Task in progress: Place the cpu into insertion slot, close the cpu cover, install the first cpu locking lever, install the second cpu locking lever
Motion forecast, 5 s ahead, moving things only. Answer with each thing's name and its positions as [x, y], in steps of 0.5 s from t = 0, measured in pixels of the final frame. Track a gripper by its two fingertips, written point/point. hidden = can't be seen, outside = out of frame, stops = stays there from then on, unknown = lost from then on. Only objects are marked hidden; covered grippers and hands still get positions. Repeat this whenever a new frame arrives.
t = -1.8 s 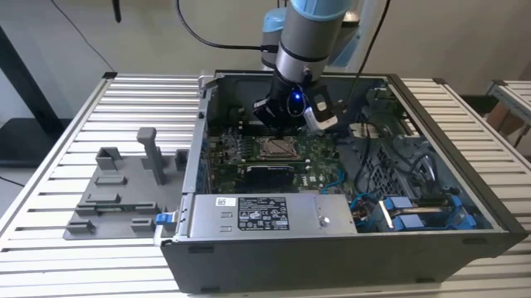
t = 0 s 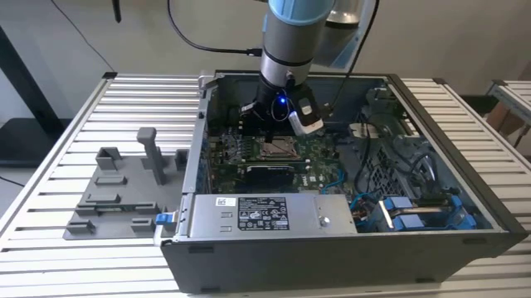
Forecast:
metal CPU locking lever: [280, 147] [279, 149] [278, 151] [277, 152] [275, 153] [275, 154] stops
gripper: [269, 140]/[269, 140] [265, 142]/[265, 142] [263, 146]/[263, 146] [261, 148]/[261, 148] [260, 150]/[259, 150] [258, 151]/[258, 151] [257, 153]/[257, 153] [257, 156]/[257, 156] stops

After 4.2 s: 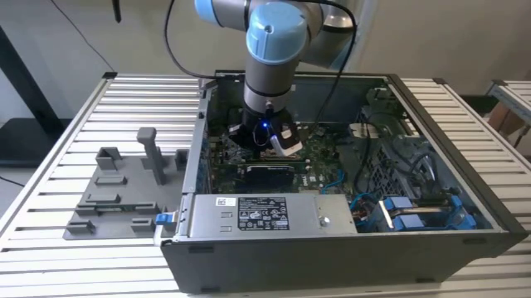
metal CPU locking lever: [275, 157] [275, 158] [275, 158] [275, 158] [275, 158] [275, 157] [277, 153] [279, 149] stops
gripper: [257, 157]/[256, 157] [257, 158]/[256, 158] [257, 158]/[256, 158] [257, 159]/[256, 159] [256, 159]/[256, 159] [256, 159]/[256, 159] [256, 155]/[256, 155] [256, 147]/[256, 147] [257, 139]/[257, 139] [263, 135]/[262, 135] [269, 135]/[269, 135]

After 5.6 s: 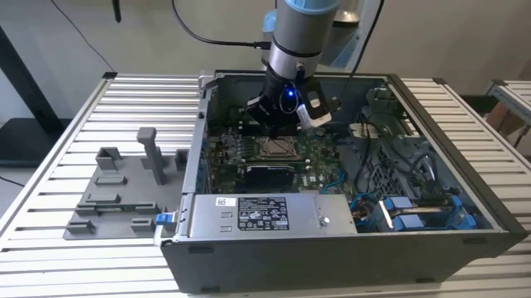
gripper: [274, 136]/[273, 136] [275, 136]/[275, 136] [275, 138]/[275, 138] [274, 139]/[273, 139] [271, 141]/[271, 141] [270, 143]/[269, 143] [266, 145]/[266, 145] [264, 147]/[264, 147] [265, 143]/[264, 143] [267, 135]/[267, 135] [271, 131]/[270, 130]

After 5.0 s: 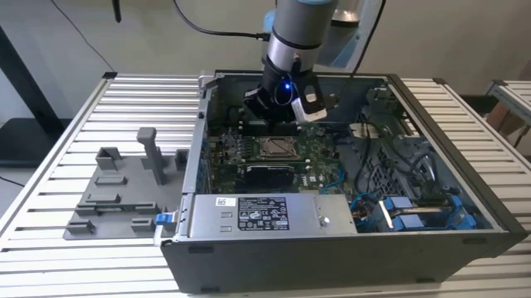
gripper: [271, 131]/[270, 130] [272, 133]/[271, 133] [271, 135]/[270, 135] [271, 137]/[270, 137] [270, 139]/[270, 139] [270, 142]/[270, 142] [269, 144]/[269, 144] [267, 144]/[266, 144] [264, 147]/[264, 147] stops

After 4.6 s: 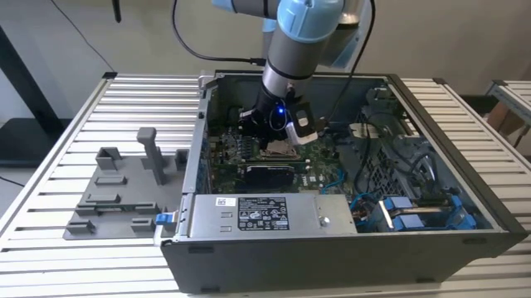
gripper: [263, 148]/[263, 148] [263, 148]/[263, 148] [262, 149]/[261, 149] [261, 150]/[260, 150] [260, 152]/[260, 152] [259, 153]/[259, 153] [259, 154]/[258, 154] stops

